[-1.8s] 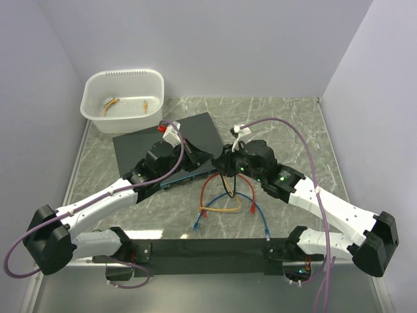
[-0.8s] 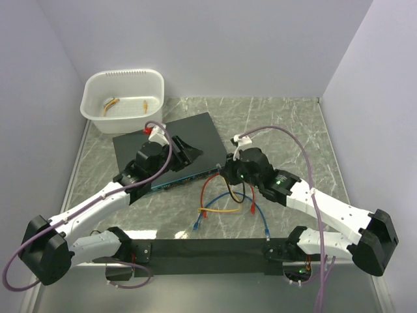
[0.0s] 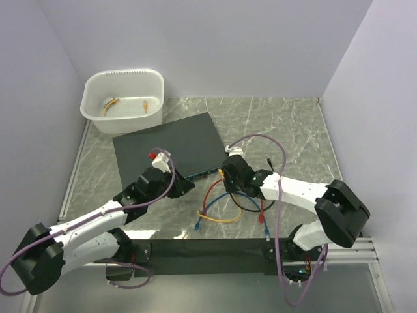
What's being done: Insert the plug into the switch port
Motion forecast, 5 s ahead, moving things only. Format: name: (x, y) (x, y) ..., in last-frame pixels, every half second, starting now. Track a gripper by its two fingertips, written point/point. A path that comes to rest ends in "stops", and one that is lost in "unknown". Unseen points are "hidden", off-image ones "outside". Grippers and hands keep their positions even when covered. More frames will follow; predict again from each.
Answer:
robot's left gripper: (192, 185)/(194, 184) (197, 193)/(197, 193) (183, 181)/(183, 181) (171, 183)/(171, 183) stops
robot's right gripper: (226, 184)/(228, 184) (221, 177)/(222, 177) (216, 178)/(218, 177) stops

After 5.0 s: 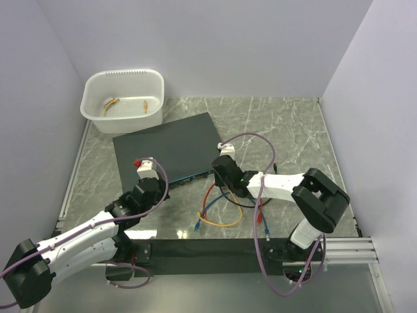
black ethernet cable: (248, 191) (246, 191) (246, 190) (246, 189) (247, 185) (248, 182) stops
yellow ethernet cable: (225, 207) (225, 206) (225, 206) (225, 206) (226, 202) (227, 199) stops
robot's left gripper: (168, 184)/(168, 184) (168, 184)/(168, 184) (168, 184)/(168, 184) (168, 184)/(168, 184) (168, 184)/(168, 184) (168, 184)/(168, 184) (168, 184)/(168, 184) (168, 184)/(169, 184) (163, 186)/(175, 185) (158, 183)/(172, 181) (147, 166)/(161, 159)
robot's right gripper: (217, 175)/(218, 175) (214, 175)/(216, 175) (214, 174)/(216, 174) (214, 173)/(215, 173) (214, 168)/(215, 168) (214, 166)/(215, 166) (209, 136)/(209, 136) (212, 143)/(225, 142) (229, 147)/(241, 149) (214, 170)/(222, 170) (212, 172)/(218, 171)

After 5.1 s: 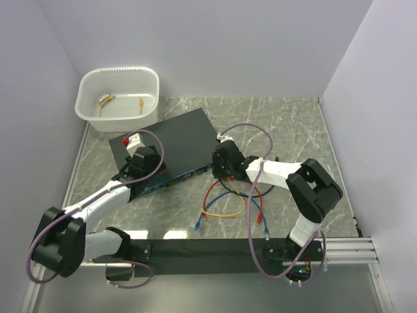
robot's left gripper: (148, 166)/(161, 160) (151, 163)/(161, 158) (152, 160)/(160, 156) (152, 160)/(160, 156) (153, 159)/(160, 156) (152, 159)/(160, 155) (150, 161)/(161, 155) (135, 169)/(151, 158) (132, 171)/(148, 160) (128, 168)/(146, 158) (129, 167)/(148, 159)
robot's right gripper: (213, 173)/(218, 172) (215, 173)/(216, 173) (216, 173)/(216, 173) (215, 173)/(216, 173) (215, 172)/(215, 172) (205, 166)/(216, 164) (207, 152)/(221, 149) (215, 137)/(230, 138) (217, 150)/(231, 150) (216, 150)/(231, 150) (211, 152)/(226, 150)

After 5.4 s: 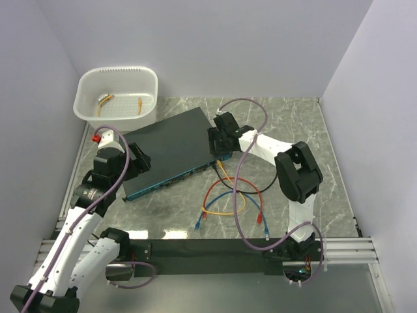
black ethernet cable: (249, 179) (245, 183) (242, 187) stops
red ethernet cable: (232, 194) (232, 194) (232, 194) (232, 194) (232, 194) (232, 194) (231, 194) (227, 191) (244, 173) (243, 160) (237, 159)
yellow ethernet cable: (227, 196) (223, 201) (220, 206) stops
robot's left gripper: (130, 165)/(149, 158) (130, 165)/(149, 157) (130, 164)/(149, 157) (130, 164)/(149, 157) (130, 164)/(149, 157) (130, 164)/(149, 157) (130, 164)/(149, 157) (130, 164)/(149, 157) (131, 165)/(150, 158) (147, 159)/(162, 153) (181, 156)/(192, 153)
robot's right gripper: (211, 153)/(226, 151) (210, 159)/(224, 157) (209, 166)/(223, 163) (216, 171)/(232, 168) (232, 184)/(248, 181) (235, 182)/(251, 180) (238, 182)/(250, 181) (243, 181)/(243, 181) (265, 169)/(265, 169) (267, 163)/(267, 163) (261, 159)/(261, 159)

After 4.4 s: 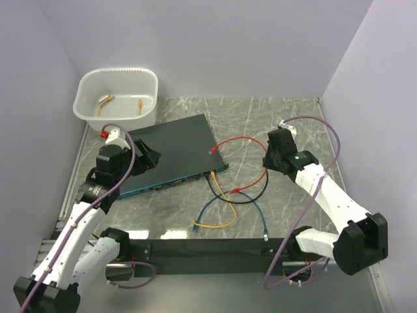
red ethernet cable: (244, 160) (237, 159) (235, 160) (234, 160) (234, 160) (231, 163) (217, 166) (204, 170) (200, 175) (210, 177) (227, 166)
robot's left gripper: (143, 160)/(159, 154) (178, 156)/(189, 152) (190, 150)/(199, 149) (197, 153)/(201, 152) (202, 153)/(204, 153) (200, 155)/(202, 155) (183, 143)/(185, 144) (172, 157)/(174, 159) (170, 159)/(172, 161) (162, 154)/(173, 161) (166, 139)/(180, 140)
robot's right gripper: (268, 163)/(268, 163) (261, 159)/(261, 159) (259, 160)/(259, 160) (257, 160)/(257, 160) (257, 159)/(257, 159) (251, 159)/(259, 160) (214, 146)/(229, 142) (184, 133)/(190, 129) (179, 160)/(182, 160) (181, 161)/(181, 161) (205, 149)/(205, 149)

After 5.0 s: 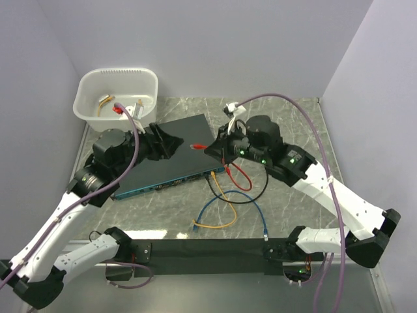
red ethernet cable: (228, 166) (231, 169) (229, 167) (226, 167) (224, 170) (216, 174) (207, 179) (203, 181) (199, 175) stops
robot's left gripper: (168, 139)/(182, 139) (186, 144)/(193, 138) (193, 147)/(197, 141) (192, 142)/(196, 136) (194, 142)/(198, 136) (195, 140)/(197, 138) (194, 143)/(195, 141) (188, 144)/(188, 143) (186, 139)/(186, 138) stops
robot's right gripper: (206, 150)/(206, 150) (210, 151)/(210, 151) (207, 149)/(207, 149) (205, 149)/(205, 149) (202, 151)/(202, 151) (196, 155)/(196, 155) (184, 166)/(198, 155) (191, 152)/(200, 147) (183, 162)/(188, 159) (182, 156)/(185, 154) (180, 155)/(183, 154)

